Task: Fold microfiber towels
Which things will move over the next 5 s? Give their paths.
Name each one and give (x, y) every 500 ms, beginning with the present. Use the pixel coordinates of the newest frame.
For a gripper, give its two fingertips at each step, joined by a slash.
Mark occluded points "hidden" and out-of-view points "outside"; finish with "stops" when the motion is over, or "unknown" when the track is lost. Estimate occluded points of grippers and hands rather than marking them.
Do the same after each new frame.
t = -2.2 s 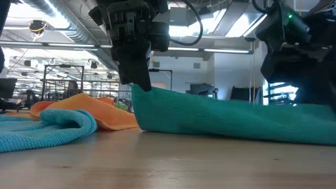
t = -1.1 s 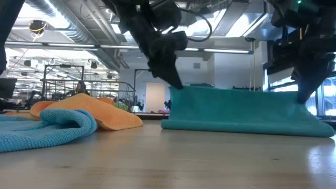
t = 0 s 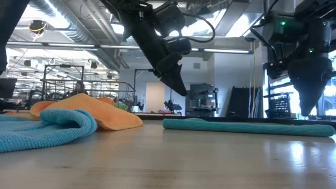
teal green microfiber towel: (248, 127) (248, 127) (248, 127) (248, 127) (248, 127) (248, 127) (248, 127) (256, 128) (265, 128) stops
robot's left gripper: (183, 94)/(185, 94) (173, 84)/(173, 82) (154, 93)/(153, 92) (161, 76)/(164, 73) (158, 71)/(163, 67) (171, 62)/(178, 56) (178, 56)/(186, 49) (185, 54)/(191, 48) (189, 53)/(193, 47) (205, 38)/(208, 33) (200, 42)/(203, 38)
robot's right gripper: (305, 115)/(306, 116) (258, 87)/(258, 92) (278, 94)/(275, 101) (302, 95)/(291, 99) (312, 108)/(293, 114) (291, 87)/(277, 100) (283, 97)/(272, 104) (319, 125)/(306, 128) outside outside outside

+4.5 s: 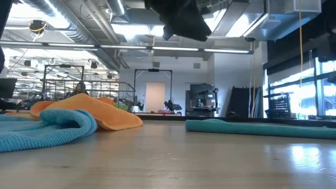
teal green microfiber towel: (267, 129) (268, 129) (268, 125) (251, 123) (232, 116) (231, 119) (234, 126) (237, 132) (235, 133) (232, 133) (223, 127)
robot's left gripper: (205, 38)/(208, 33) (200, 42)/(203, 38) (202, 40)/(205, 34) (183, 53)/(184, 47) (149, 67)/(147, 63) (145, 70)/(142, 66) (153, 69)/(152, 64) (154, 65)/(157, 59) (153, 62)/(159, 56) (151, 63)/(157, 55) (146, 29)/(151, 19)
robot's right gripper: outside outside outside (265, 108)/(264, 108) (225, 85)/(221, 91) (270, 98)/(251, 111) outside/(292, 109) outside/(294, 135) outside/(316, 155) (321, 146)/(319, 146) (239, 78)/(238, 78)

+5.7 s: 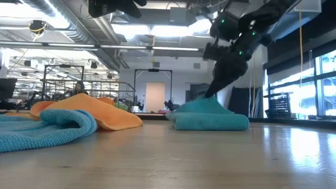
teal green microfiber towel: (209, 117) (211, 119) (212, 121) (213, 122) (213, 122) (213, 122) (210, 122) (188, 100) (149, 71) (119, 63) (107, 81)
robot's left gripper: (138, 17)/(142, 7) (132, 16)/(135, 6) (138, 22)/(142, 13) (186, 38)/(187, 34) (194, 99)/(190, 101) (188, 126)/(185, 127) (187, 127)/(187, 127) (175, 85)/(175, 85) (145, 52)/(145, 52) (118, 45)/(118, 45) (109, 63)/(109, 63)
robot's right gripper: (206, 97)/(206, 97) (216, 113)/(216, 113) (214, 93)/(215, 94) (224, 35)/(229, 42) (235, 9)/(241, 20) (234, 13)/(240, 24) (234, 13)/(240, 24) (241, 5)/(245, 18) (244, 3)/(248, 15) stops

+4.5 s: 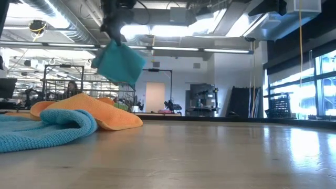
teal green microfiber towel: (119, 63) (107, 81) (103, 98) (104, 102) stops
robot's left gripper: (118, 45)/(118, 45) (109, 63)/(109, 63) (95, 87)/(95, 87) (98, 94)/(99, 94) (97, 93)/(100, 93) (110, 64)/(115, 63) (109, 52)/(114, 48) (92, 27)/(99, 20) (94, 7)/outside outside outside
robot's right gripper: (243, 3)/(248, 15) (243, 3)/(249, 16) (242, 3)/(249, 16) (238, 6)/(245, 19) (235, 6)/(243, 20) outside/(237, 13) (210, 11)/(214, 23) (180, 12)/(183, 26) (138, 19)/(144, 33) (116, 51)/(126, 60) (111, 72)/(122, 79)

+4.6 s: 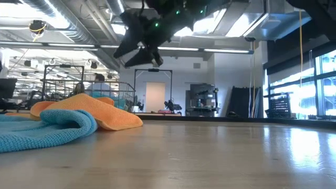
orange microfiber towel: (87, 112) (87, 112) (87, 112) (87, 112) (87, 109) (84, 93) (105, 81) (115, 80) (124, 79) (133, 78) (137, 79)
robot's left gripper: outside outside outside outside outside outside (61, 47)/(61, 45) (103, 22)/(102, 17) (108, 11)/outside outside outside
robot's right gripper: (115, 57)/(125, 65) (108, 73)/(119, 81) (103, 96)/(115, 101) (102, 103)/(111, 106) (107, 91)/(107, 91) (121, 42)/(122, 42) (129, 8)/(129, 8) outside outside outside outside

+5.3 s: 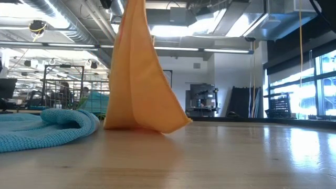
orange microfiber towel: (140, 80) (135, 76) (133, 71) (143, 68) (153, 68) (163, 70) (175, 70) (175, 65) (173, 63) (179, 65) (177, 68)
robot's left gripper: outside (131, 16)/(130, 7) (127, 36)/(127, 31) (126, 60)/(128, 59) (133, 28)/(133, 28) outside outside (165, 15)/(165, 9) (154, 26)/(153, 21) (159, 3)/outside (167, 0)/outside

